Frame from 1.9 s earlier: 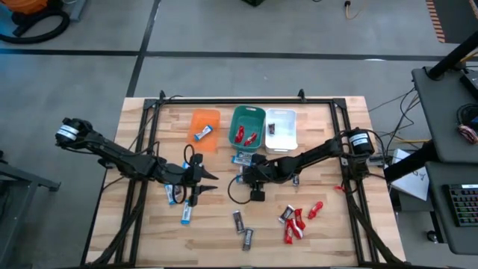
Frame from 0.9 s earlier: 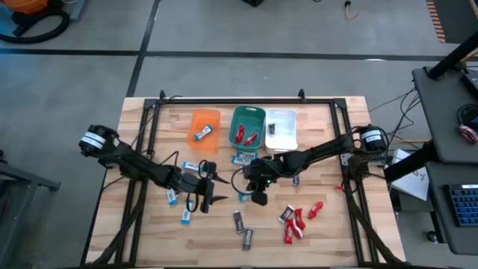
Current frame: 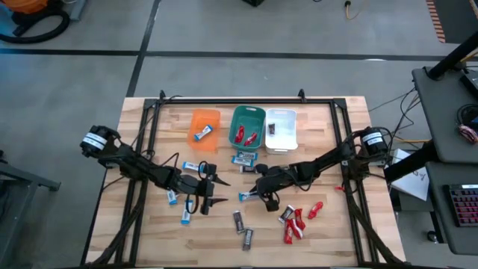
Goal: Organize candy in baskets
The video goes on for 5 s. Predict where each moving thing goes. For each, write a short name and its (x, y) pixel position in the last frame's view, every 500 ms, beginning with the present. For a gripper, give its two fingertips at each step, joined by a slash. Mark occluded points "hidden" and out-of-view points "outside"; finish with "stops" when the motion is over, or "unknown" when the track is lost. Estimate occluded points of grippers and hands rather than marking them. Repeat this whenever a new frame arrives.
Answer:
blue and white candy bar: (249, 196) (249, 195) (249, 195) (248, 195) (248, 194) (247, 192) (245, 190) (243, 188) (241, 187) (237, 182) (216, 154)
robot's left gripper: (230, 186)/(228, 199) (231, 186)/(229, 199) (232, 186)/(230, 199) (232, 186)/(230, 199) (232, 186)/(230, 199) (232, 186)/(230, 199) (233, 184)/(232, 196) (240, 182)/(239, 192) (239, 185)/(239, 186) (234, 181)/(234, 182) (211, 153)/(212, 154)
robot's right gripper: (250, 194)/(249, 193) (253, 200)/(250, 188) (253, 198)/(251, 186) (250, 200)/(248, 189) (249, 197)/(249, 193) (247, 195)/(246, 190) (244, 190)/(244, 186) stops

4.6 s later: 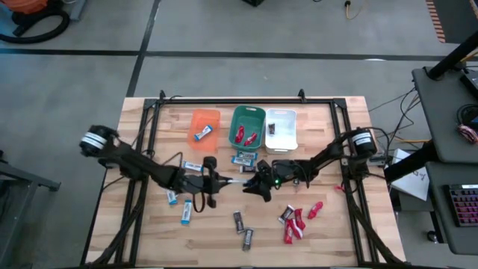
blue and white candy bar: (236, 181) (211, 147) hidden (203, 140) stops
robot's left gripper: (231, 179)/(231, 179) (207, 146)/(207, 147) (194, 133)/(195, 134) (197, 132)/(197, 133) (195, 129)/(197, 133) (203, 135)/(205, 139) (210, 152)/(211, 157) (210, 157)/(211, 162) (211, 157)/(212, 162) (212, 158)/(212, 163) (210, 148)/(211, 153)
robot's right gripper: (243, 190)/(243, 185) (246, 189)/(246, 184) (247, 188)/(247, 182) (248, 189)/(248, 184) (252, 197)/(254, 193) (273, 200)/(276, 194) (290, 195)/(294, 189) (296, 183)/(302, 179) (293, 183)/(298, 179) (294, 181)/(295, 181) (294, 180)/(294, 180)

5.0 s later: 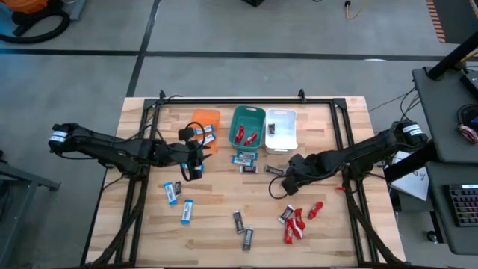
dark brown candy bar: hidden hidden (291, 180) (290, 180) (290, 181) (289, 179) (286, 166) (284, 140) (283, 128) hidden hidden
robot's left gripper: (210, 148)/(211, 153) (209, 149)/(210, 153) (212, 148)/(213, 152) (213, 148)/(214, 152) (213, 148)/(214, 152) (211, 142)/(212, 146) (215, 151)/(216, 155) (218, 144)/(218, 148) (217, 127)/(217, 131) (216, 113)/(218, 117) (211, 130)/(212, 133)
robot's right gripper: (294, 180)/(294, 180) (286, 183)/(290, 178) (290, 178)/(295, 172) (286, 181)/(291, 175) (285, 181)/(288, 178) (286, 180)/(288, 178) (282, 167)/(284, 165) (279, 138)/(281, 136) (283, 123)/(285, 122) (273, 125)/(277, 123) (273, 133)/(276, 131)

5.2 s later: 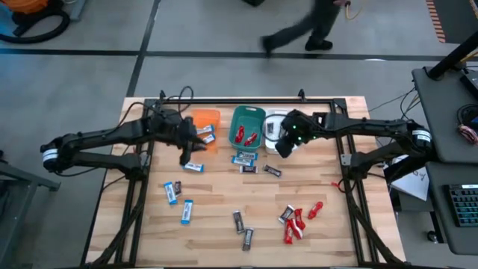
blue and white candy bar: (193, 167) (193, 167) (193, 167) hidden hidden hidden hidden hidden (204, 126) hidden hidden
robot's left gripper: (206, 146)/(206, 149) (198, 172)/(197, 176) (197, 169)/(198, 173) (199, 171)/(201, 175) (198, 166)/(200, 174) (199, 167)/(200, 173) (201, 169)/(202, 170) (210, 172)/(210, 172) (207, 133)/(207, 133) (204, 118)/(204, 118) (206, 118)/(207, 119)
robot's right gripper: (279, 143)/(283, 140) (280, 149)/(283, 145) (276, 148)/(279, 144) (276, 147)/(279, 143) (276, 147)/(279, 143) (277, 148)/(279, 143) (276, 152)/(278, 147) (276, 154)/(278, 149) (276, 154)/(278, 150) (277, 159)/(279, 155) (277, 161)/(279, 158)

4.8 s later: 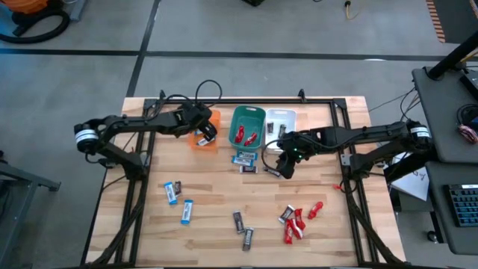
robot's left gripper: (206, 119)/(206, 119) (206, 117)/(207, 120) (209, 118)/(211, 120) (222, 139)/(222, 143) (224, 144)/(224, 148) stops
robot's right gripper: (277, 161)/(279, 158) (278, 167)/(280, 163) (290, 184)/(293, 181) (308, 202)/(307, 197) (317, 215)/(315, 209) (317, 214)/(316, 209) (315, 212)/(315, 211) (309, 206)/(309, 206) (311, 213)/(310, 204) (313, 216)/(312, 208) (314, 211)/(314, 211)

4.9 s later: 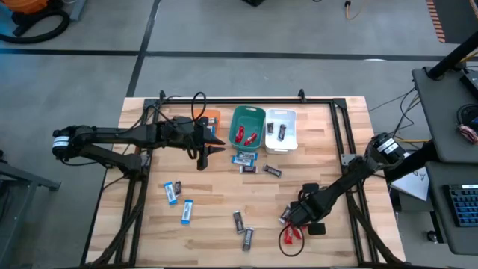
robot's left gripper: (224, 144)/(224, 148) (226, 146)/(226, 150) (217, 155)/(218, 159) (199, 176)/(199, 179) (195, 184)/(196, 187) (198, 183)/(199, 186) (203, 178)/(203, 182) (210, 176)/(210, 180) (214, 176)/(213, 179) (216, 171)/(215, 176) (218, 170)/(218, 174)
robot's right gripper: (313, 212)/(313, 212) (296, 185)/(296, 184) (256, 148)/(256, 147) (246, 132)/(246, 132) (246, 133)/(247, 131) (245, 133)/(248, 127) (254, 151)/(256, 145) (260, 176)/(261, 171) (273, 178)/(274, 172) (280, 178)/(281, 174) (280, 177)/(281, 172)

